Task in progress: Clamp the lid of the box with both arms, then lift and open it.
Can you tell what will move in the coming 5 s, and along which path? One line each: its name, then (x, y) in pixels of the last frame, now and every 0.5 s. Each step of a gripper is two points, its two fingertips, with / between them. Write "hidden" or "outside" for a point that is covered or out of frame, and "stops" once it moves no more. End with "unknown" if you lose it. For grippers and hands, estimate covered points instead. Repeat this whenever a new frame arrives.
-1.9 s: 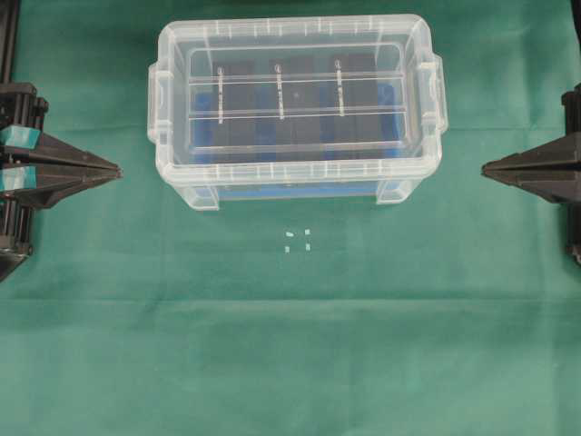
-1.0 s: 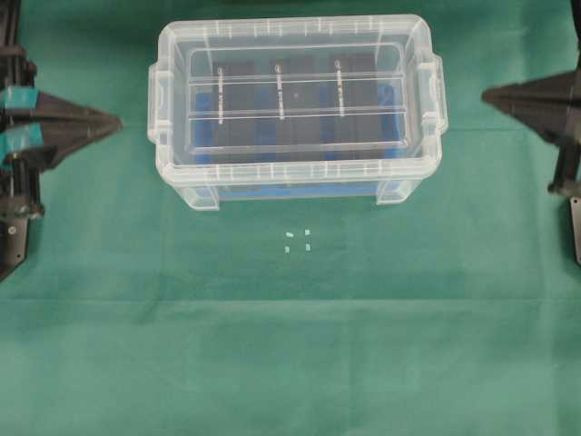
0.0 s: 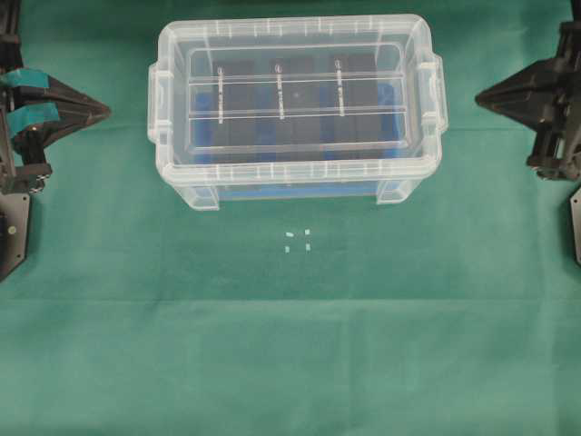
robot's left gripper: (105, 98)/(105, 99) (87, 120)/(88, 121) (90, 126)/(90, 126) (84, 129)/(85, 130) (78, 138)/(78, 139) (111, 136)/(112, 137) (141, 125)/(141, 126) (157, 120)/(157, 121) (158, 120)/(158, 121) (155, 120)/(155, 121) (155, 115)/(155, 116)
robot's right gripper: (487, 92)/(488, 89) (496, 122)/(497, 120) (497, 121)/(498, 119) (499, 119)/(499, 116) (495, 117)/(496, 114) (487, 113)/(487, 110) (451, 103)/(451, 101) (437, 101)/(437, 98) (437, 100)/(437, 98) (435, 98)/(436, 95) (437, 89)/(437, 86)

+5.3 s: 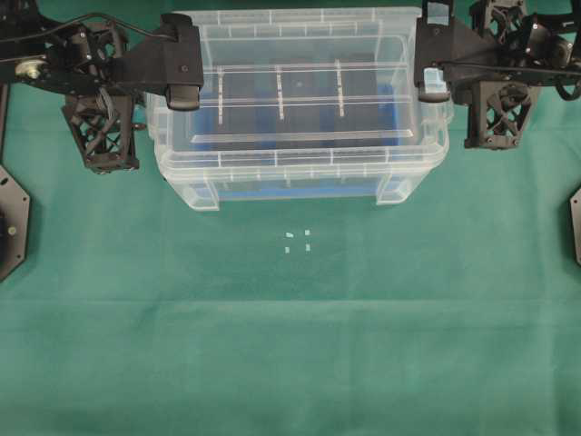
clear plastic lid: (300, 84) (299, 73) (362, 74) (455, 76) (491, 72) stops
robot's left gripper: (158, 109)/(158, 110) (152, 98)/(153, 99) (151, 81)/(151, 82) (159, 76)/(159, 77) (134, 83)/(134, 84) (86, 97)/(86, 98) (83, 166)/(83, 167) (87, 220)/(87, 221) (79, 219)/(79, 220) stops
robot's right gripper: (439, 83)/(440, 80) (441, 60)/(442, 57) (446, 43)/(447, 40) (423, 63)/(423, 59) (434, 64)/(434, 61) (501, 91)/(501, 87) (514, 160)/(514, 157) (506, 236)/(505, 233) (509, 236)/(508, 232) (510, 238)/(509, 234) (505, 244)/(504, 240)

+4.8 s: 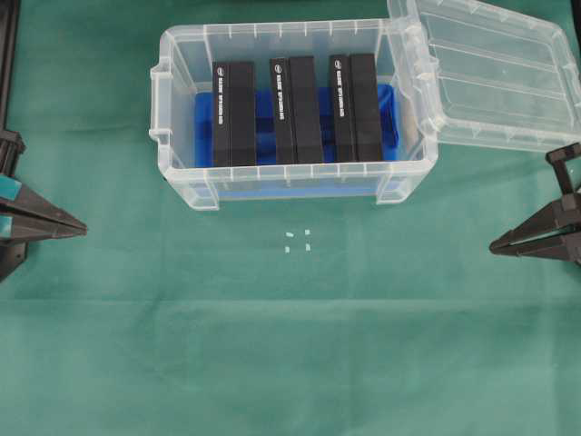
robot's left gripper: (80, 220)/(79, 221) (75, 216)/(75, 217) (78, 211)/(78, 212) (83, 201)/(83, 202) (83, 201)/(83, 202) (83, 198)/(83, 199) (83, 199)/(83, 200) (79, 182)/(79, 184) (94, 188)/(94, 189) (92, 182)/(92, 183) (87, 181)/(87, 182)
robot's right gripper: (503, 243)/(502, 240) (513, 247)/(512, 244) (528, 247)/(527, 244) (524, 245)/(523, 241) (521, 246)/(520, 242) (519, 245)/(518, 242) (514, 247)/(513, 244) (521, 234)/(520, 230) (507, 231)/(506, 228) (534, 225)/(533, 222) (573, 217)/(571, 214)

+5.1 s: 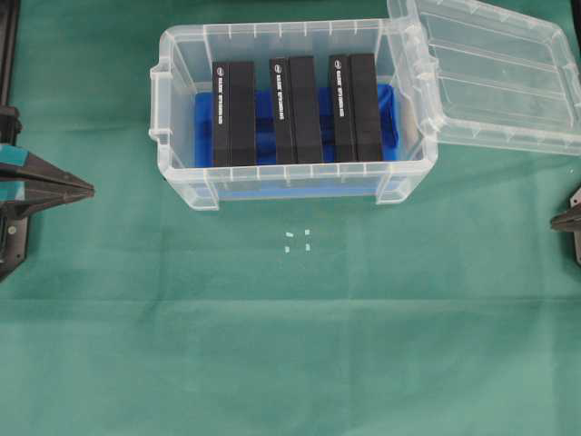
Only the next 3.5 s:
robot's right gripper: (572, 217)/(571, 213) (562, 203)/(561, 200) (561, 204)/(561, 201) (557, 207)/(556, 204) stops

